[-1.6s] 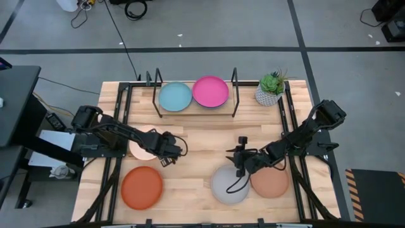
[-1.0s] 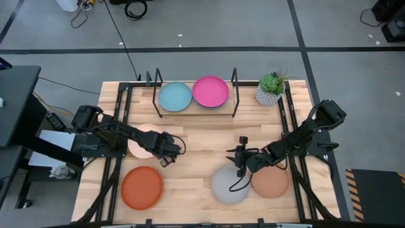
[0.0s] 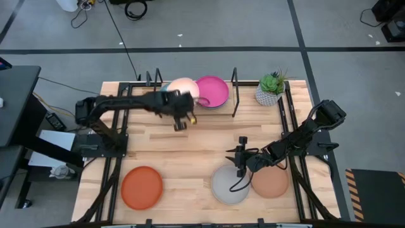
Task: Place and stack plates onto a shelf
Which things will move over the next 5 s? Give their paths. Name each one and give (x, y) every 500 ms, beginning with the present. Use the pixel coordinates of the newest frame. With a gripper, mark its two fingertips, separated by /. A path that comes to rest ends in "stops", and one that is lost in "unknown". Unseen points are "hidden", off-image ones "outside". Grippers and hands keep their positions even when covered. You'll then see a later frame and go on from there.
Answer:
pale pink plate: (183, 92) (181, 93) (179, 94) (176, 95) stops
robot's left gripper: (184, 112)/(184, 112) (177, 105)/(177, 105) (178, 108)/(178, 109) (174, 109)/(174, 109) (173, 107)/(173, 109) (176, 109)/(175, 113) (170, 98)/(170, 102) (171, 100)/(171, 103) (182, 118)/(182, 121) (177, 144)/(178, 147) (172, 159)/(174, 162)
robot's right gripper: (226, 156)/(226, 151) (225, 150)/(225, 146) (221, 145)/(221, 140) (220, 144)/(220, 139) (220, 145)/(220, 140) (220, 145)/(220, 140) (219, 147)/(219, 142) (219, 147)/(219, 142) (219, 147)/(219, 142) (220, 150)/(219, 145) (223, 142)/(224, 137)

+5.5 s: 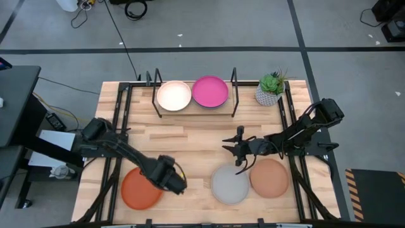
red-orange plate: (142, 187) (142, 187) (149, 178) (160, 163) (178, 117) (186, 95) (194, 90) (202, 88) (209, 87) (210, 89) (210, 91)
robot's left gripper: (160, 177)/(167, 181) (161, 186)/(168, 189) (158, 190)/(161, 192) (169, 185)/(170, 185) (187, 134)/(187, 135) (186, 113)/(186, 114) (182, 107)/(182, 108) (197, 102)/(197, 103) (199, 103)/(199, 103) (201, 103)/(201, 103) (203, 100)/(201, 104)

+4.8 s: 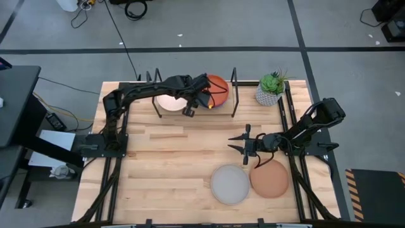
robot's left gripper: (200, 100)/(199, 103) (204, 97)/(204, 102) (208, 105)/(208, 109) (202, 135)/(201, 140) (194, 138)/(193, 142) (189, 139)/(188, 143) (192, 145)/(190, 149) (200, 154)/(198, 160) (206, 159)/(202, 166) (206, 171)/(201, 176) (214, 175)/(209, 179)
robot's right gripper: (228, 145)/(228, 139) (228, 145)/(228, 140) (228, 144)/(228, 139) (227, 143)/(227, 138) (221, 151)/(221, 146) (226, 150)/(226, 145) (236, 157)/(236, 151) (242, 162)/(243, 155) (245, 160)/(245, 153) (239, 150)/(239, 144) (241, 150)/(242, 144)

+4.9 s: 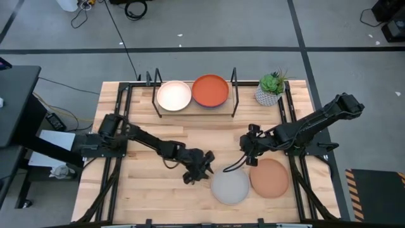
gray plate: (230, 184) (230, 184) (223, 173) (216, 162) (207, 144) (191, 104) (178, 95) (174, 95) stops
robot's left gripper: (213, 174)/(208, 178) (213, 178)/(208, 181) (213, 182)/(209, 183) (207, 185)/(207, 185) (194, 159)/(194, 159) (187, 121)/(187, 121) (183, 101)/(183, 101) (182, 104)/(182, 104) (181, 105)/(182, 110) (178, 111)/(179, 116) (174, 102)/(175, 107)
robot's right gripper: (241, 150)/(241, 143) (240, 150)/(241, 143) (238, 150)/(239, 143) (238, 150)/(239, 143) (239, 148)/(240, 142) (240, 151)/(241, 144) (240, 150)/(241, 144) (240, 150)/(240, 144) (240, 159)/(241, 152) (248, 172)/(248, 166) (249, 173)/(250, 168)

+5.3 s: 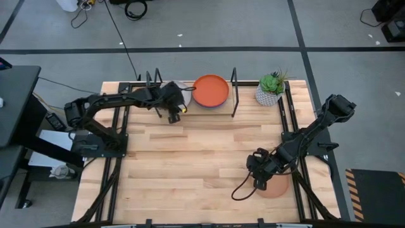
peach plate: (269, 178) (269, 178) (269, 178) (269, 178) (256, 175) (240, 170) (233, 167) (231, 165) (229, 163) (227, 159) (222, 149)
robot's left gripper: (178, 104)/(179, 109) (201, 123)/(200, 129) (197, 133)/(195, 139) (190, 142)/(188, 147) (194, 154)/(190, 159) (200, 157)/(196, 161) (213, 155)/(210, 159) (218, 158)/(215, 160) (219, 164)/(217, 165) (217, 164)/(216, 165) (213, 156)/(213, 157)
robot's right gripper: (251, 175)/(251, 170) (264, 166)/(265, 160) (265, 162)/(265, 153) (263, 162)/(263, 157) (259, 158)/(259, 158) (242, 154)/(242, 154) (236, 153)/(236, 153) (234, 152)/(234, 152) (232, 148)/(232, 148) (228, 143)/(228, 141) (235, 128)/(235, 123)

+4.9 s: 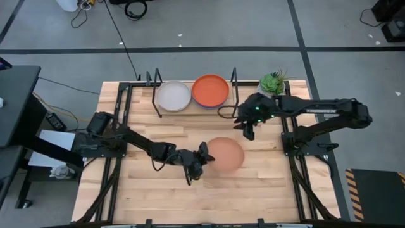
peach plate: (225, 155) (208, 127) (191, 103) (179, 94) (175, 94) stops
robot's left gripper: (215, 160)/(214, 161) (204, 137)/(204, 138) (191, 113)/(191, 114) (177, 100)/(177, 101) (179, 103)/(180, 109) (180, 113)/(182, 119) (175, 127)/(175, 132) (167, 127)/(167, 132) (162, 126)/(163, 132) stops
robot's right gripper: (233, 130)/(233, 125) (235, 132)/(236, 127) (235, 135)/(236, 130) (236, 139)/(236, 133) (236, 142)/(236, 137) (240, 143)/(239, 138) (245, 132)/(245, 128) (247, 134)/(247, 129) stops

